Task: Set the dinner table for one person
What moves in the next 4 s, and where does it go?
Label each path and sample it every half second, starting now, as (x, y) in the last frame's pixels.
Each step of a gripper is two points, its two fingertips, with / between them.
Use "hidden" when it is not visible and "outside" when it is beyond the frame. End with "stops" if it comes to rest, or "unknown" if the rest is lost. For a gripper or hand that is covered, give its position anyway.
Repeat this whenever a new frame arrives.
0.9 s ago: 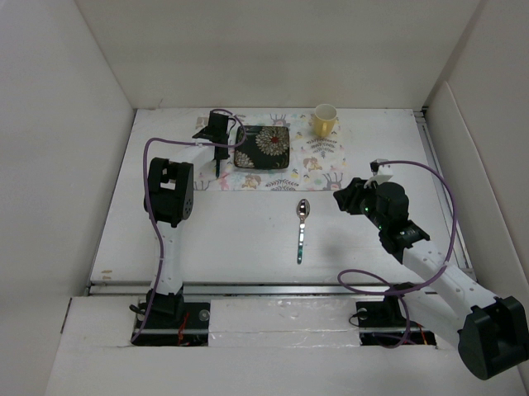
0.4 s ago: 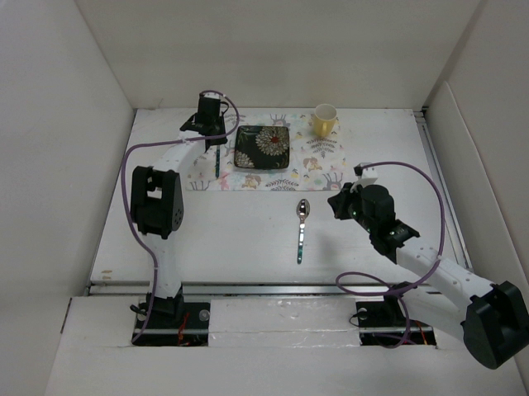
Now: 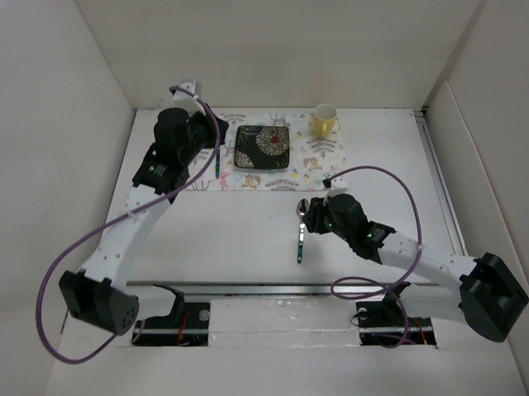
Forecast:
spoon with teal handle: (302, 229) (302, 226) (305, 211) (305, 174) (305, 148) stops
robot's left gripper: (225, 123)/(228, 123) (219, 187)/(228, 187) (209, 189)/(220, 190) (209, 190)/(221, 191) (209, 190)/(223, 192) (210, 190)/(223, 192) (210, 190)/(224, 192) (202, 189)/(226, 191) (184, 186)/(210, 185)
robot's right gripper: (303, 217)/(313, 215) (298, 239)/(309, 237) (308, 226)/(308, 226) (308, 152)/(309, 152) (307, 156)/(308, 156) (308, 162)/(308, 162) (308, 160)/(312, 160) (292, 153)/(315, 151) (335, 182)/(362, 177)

